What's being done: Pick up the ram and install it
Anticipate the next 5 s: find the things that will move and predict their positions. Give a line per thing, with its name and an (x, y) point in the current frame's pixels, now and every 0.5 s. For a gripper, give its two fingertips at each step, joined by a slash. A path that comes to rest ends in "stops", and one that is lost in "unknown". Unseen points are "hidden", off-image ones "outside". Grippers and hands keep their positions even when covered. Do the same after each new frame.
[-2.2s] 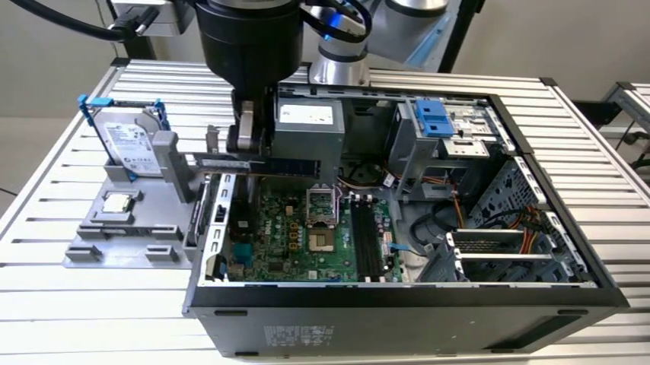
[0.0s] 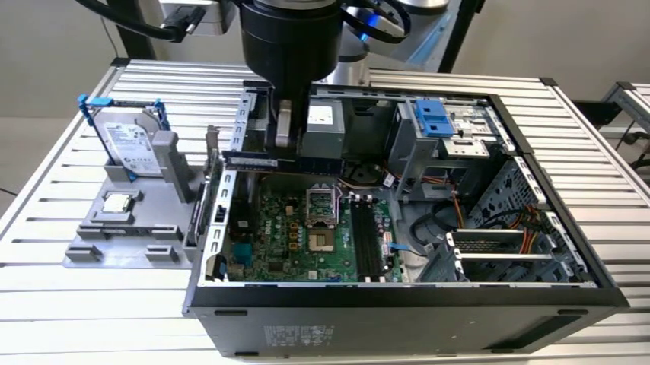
blue RAM stick: (282, 164) (292, 164) (302, 163) (312, 163) (322, 162) (333, 162) (344, 162) (355, 162) (365, 163) (375, 163) (385, 163)
gripper: (290, 165)/(290, 165) (298, 165)/(298, 165) (307, 164)/(307, 164) (317, 164)/(317, 164) (328, 164)/(328, 164) (339, 164)/(339, 164) (349, 164)/(349, 164) (359, 164)/(359, 164) (369, 165)/(369, 165) (378, 165)/(378, 165) (387, 165)/(387, 165)

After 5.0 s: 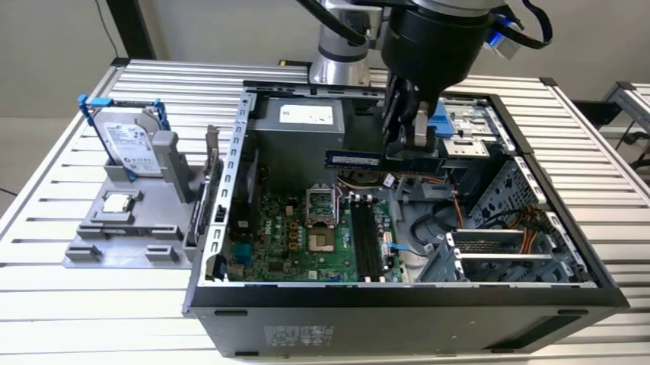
blue RAM stick: (385, 163) (391, 162) (395, 159) (396, 155) (397, 150) (397, 147) stops
gripper: (387, 165)/(387, 165) (395, 165)/(395, 165) (397, 161)/(397, 161) (397, 156)/(397, 156) (397, 152)/(397, 152) (398, 149)/(398, 149) stops

